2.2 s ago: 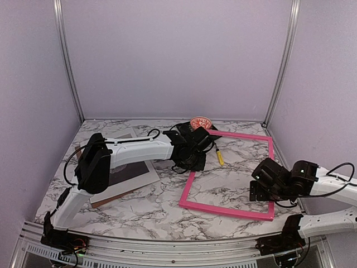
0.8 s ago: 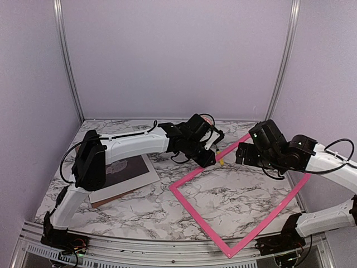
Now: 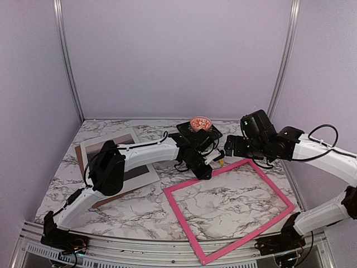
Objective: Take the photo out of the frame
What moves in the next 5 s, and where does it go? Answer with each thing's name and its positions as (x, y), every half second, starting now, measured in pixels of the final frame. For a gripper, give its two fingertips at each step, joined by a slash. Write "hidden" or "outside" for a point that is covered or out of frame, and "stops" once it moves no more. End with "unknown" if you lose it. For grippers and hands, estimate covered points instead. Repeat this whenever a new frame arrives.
pink picture frame: (228, 204) (227, 188) (225, 180) stops
yellow-handled screwdriver: (220, 156) (211, 151) (204, 147) (202, 147) (202, 147) hidden hidden hidden hidden hidden hidden
robot's left gripper: (206, 175)/(208, 178) (201, 164)/(204, 166) (196, 160)/(203, 164) (171, 140)/(187, 143) (95, 154)/(110, 146) (82, 175)/(92, 164) (86, 175)/(91, 169) (87, 174)/(92, 168) (88, 174)/(93, 168) stops
robot's right gripper: (225, 147)/(247, 150) (222, 147)/(244, 150) (221, 147)/(243, 150) (202, 145)/(223, 145) (155, 154)/(171, 151) (143, 164)/(156, 161) (143, 163)/(153, 163) (147, 160)/(153, 162) (148, 156)/(151, 157) (153, 164)/(155, 165) (156, 162)/(161, 165)

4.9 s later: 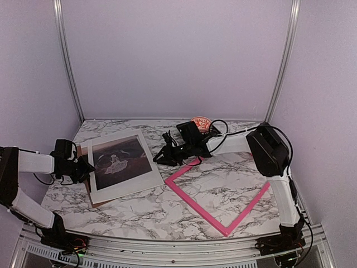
pink picture frame: (225, 180) (226, 181) (229, 181) (229, 181) (229, 181) (229, 181) (229, 181) (229, 181) (230, 182) (231, 182) (235, 184)
white mat border: (121, 164) (122, 164) (126, 166) (126, 166) (126, 166) (126, 166) (126, 166) (126, 166) (131, 166) (136, 166) (143, 166)
robot's left gripper: (90, 175)/(95, 169) (91, 176)/(97, 170) (95, 177)/(101, 171) (90, 170)/(97, 164) (78, 161)/(86, 154) (79, 150)/(86, 143) (85, 154)/(93, 147) (94, 164)/(101, 158) (92, 165)/(99, 159) (103, 162)/(111, 157) (113, 158)/(120, 153)
robot's right gripper: (154, 161)/(157, 163) (156, 169)/(166, 171) (158, 171)/(167, 174) (160, 169)/(170, 171) (160, 165)/(170, 166) (155, 156)/(165, 157) (155, 156)/(165, 157) (156, 154)/(166, 155) (156, 154)/(167, 155) (163, 155)/(174, 156) (170, 152)/(182, 152)

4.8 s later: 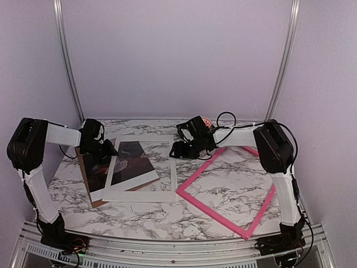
photo of woman in white dress: (116, 163) (116, 163) (116, 163) (116, 163) (116, 163) (116, 163) (116, 163) (117, 163) (117, 163) (115, 161) (103, 151)
robot's left gripper: (111, 160)/(118, 154) (99, 151)/(107, 144) (77, 140)/(85, 132) (77, 142)/(86, 133) (80, 142)/(88, 135) (81, 140)/(87, 133) (83, 140)/(89, 134) (82, 143)/(87, 139) (84, 141)/(85, 141) (81, 134)/(81, 134) (82, 100)/(82, 100)
robot's right gripper: (170, 155)/(182, 156) (160, 151)/(172, 151) (153, 154)/(164, 153) (152, 155)/(163, 154) (152, 155)/(163, 154) (154, 159)/(164, 157) (154, 160)/(165, 159) (155, 159)/(166, 157) (155, 159)/(166, 158) (156, 159)/(166, 158) (156, 153)/(167, 151)

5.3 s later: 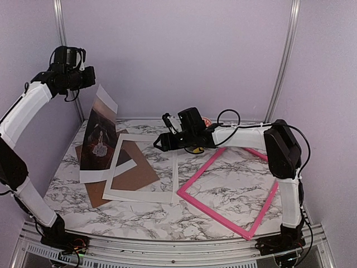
photo of woman in white dress: (102, 141) (97, 156) (100, 157) (100, 157) (100, 157) (100, 157) (102, 157) stops
robot's left gripper: (93, 78)/(93, 78) (85, 82)/(88, 81) (59, 157)/(70, 148) (59, 155)/(70, 144) (62, 149)/(74, 137) (63, 150)/(75, 138) (66, 149)/(74, 140) (65, 144)/(72, 136) (66, 144)/(78, 133) (69, 145)/(79, 136) (71, 142)/(73, 140)
robot's right gripper: (155, 145)/(166, 144) (154, 141)/(164, 140) (156, 149)/(166, 148) (153, 151)/(162, 149) stops

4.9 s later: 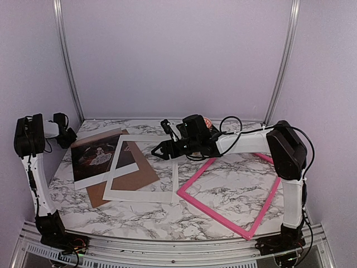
photo of woman in white dress: (103, 157) (104, 157) (101, 155) (89, 150) (88, 128) (108, 117) (131, 122) (133, 184) (135, 187) (136, 182) (137, 181)
robot's left gripper: (71, 142)/(74, 140) (72, 141)/(72, 141) (72, 131)/(72, 131) (64, 109)/(64, 109) (77, 79)/(77, 79) (106, 60)/(106, 60) (110, 61)/(110, 61) (108, 156)/(108, 156) (105, 156)/(105, 156) (104, 149)/(108, 146) (97, 143)/(112, 133)
robot's right gripper: (152, 153)/(161, 151) (152, 153)/(160, 151) (152, 152)/(160, 150) (152, 153)/(161, 150) (154, 147)/(163, 145) (163, 142)/(172, 141) (175, 135)/(185, 135) (181, 141)/(191, 140) (181, 141)/(192, 140) (181, 143)/(192, 142) (183, 143)/(196, 142)

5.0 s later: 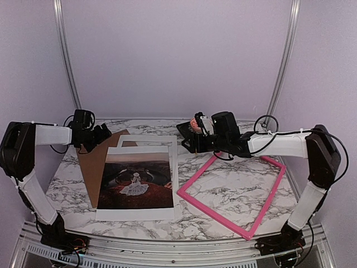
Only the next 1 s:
robot's left gripper: (97, 144)/(111, 134) (109, 123)/(126, 118) (97, 120)/(114, 117)
robot's right gripper: (183, 143)/(195, 142) (213, 125)/(232, 128) (251, 119)/(272, 125)

